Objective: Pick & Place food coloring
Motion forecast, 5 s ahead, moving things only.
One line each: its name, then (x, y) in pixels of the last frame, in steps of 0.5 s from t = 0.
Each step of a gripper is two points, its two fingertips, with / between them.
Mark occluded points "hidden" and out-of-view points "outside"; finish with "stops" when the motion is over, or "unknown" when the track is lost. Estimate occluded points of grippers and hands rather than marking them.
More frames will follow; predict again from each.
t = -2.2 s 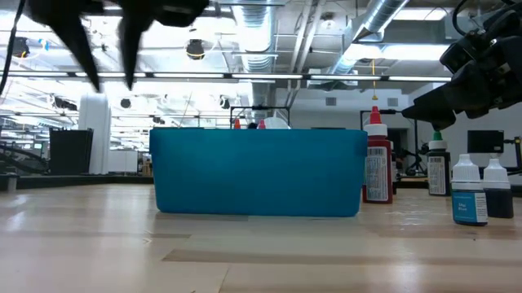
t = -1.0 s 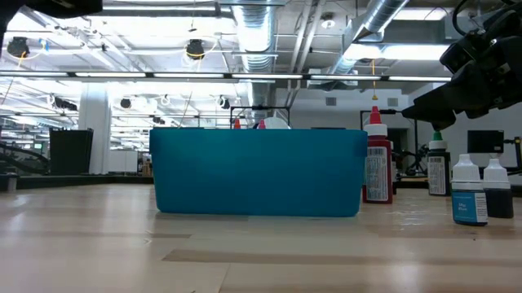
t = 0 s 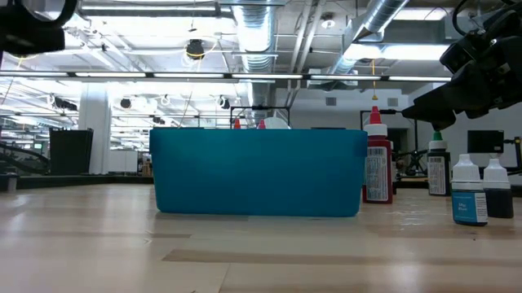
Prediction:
small white-capped food coloring bottle: hidden hidden hidden hidden hidden (46, 129) (88, 120) (146, 107) (199, 100) (214, 119) hidden
robot's left gripper: outside outside outside outside outside (22, 128)/(4, 127) (102, 72)/(89, 69) (171, 55)/(162, 53) (205, 86)/(199, 86) (221, 120)/(214, 120) (222, 147)/(215, 148)

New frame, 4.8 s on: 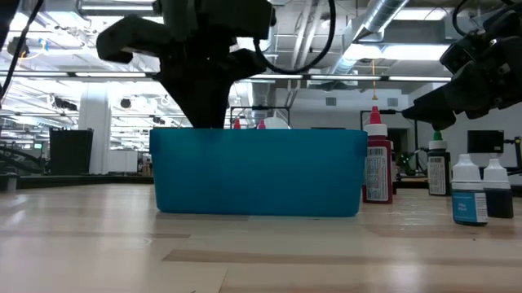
robot's left gripper: (216, 138)/(210, 139) (231, 152)/(225, 154) (232, 153)/(226, 155) (232, 159)/(226, 161) (228, 161)/(219, 163) (233, 158)/(220, 162) (235, 118)/(217, 121) (217, 63)/(194, 65) (186, 50)/(158, 51) (97, 52)/(55, 50) outside

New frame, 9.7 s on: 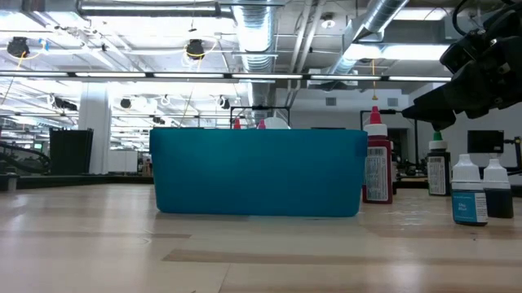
small white-capped food coloring bottle: hidden hidden hidden hidden hidden (62, 87) (139, 70) (188, 79) (205, 105) (209, 120) hidden
robot's left gripper: outside outside outside outside outside (71, 84)/(52, 81) (146, 56)/(134, 52) (193, 74)/(186, 72) (203, 99)/(198, 98) (211, 117)/(205, 116) (198, 139)/(192, 139)

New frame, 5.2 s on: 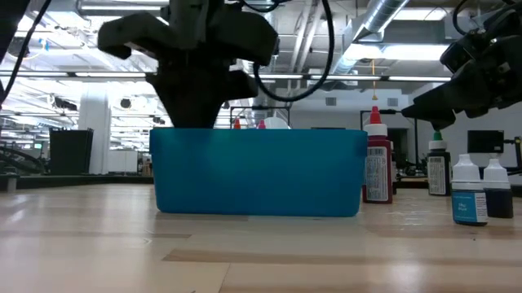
robot's left gripper: (199, 152)/(192, 152) (206, 162)/(200, 162) (202, 161)/(196, 162) (203, 161)/(196, 162) (207, 161)/(193, 162) (206, 160)/(190, 161) (230, 158)/(212, 159) (243, 155)/(220, 157) (242, 172)/(218, 174) (242, 177)/(220, 178) (244, 184)/(222, 185)

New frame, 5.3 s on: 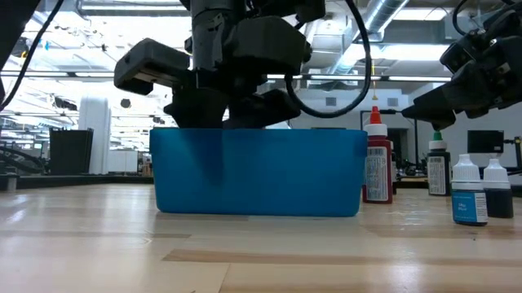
robot's left gripper: (240, 186)/(218, 187) (235, 193)/(214, 194) (238, 195)/(217, 197) (238, 195)/(220, 197) (233, 195)/(230, 195) (233, 194)/(230, 195) (239, 196)/(218, 199) (237, 200)/(214, 203) (240, 206)/(219, 209) (233, 206)/(230, 207) (232, 207)/(232, 207)

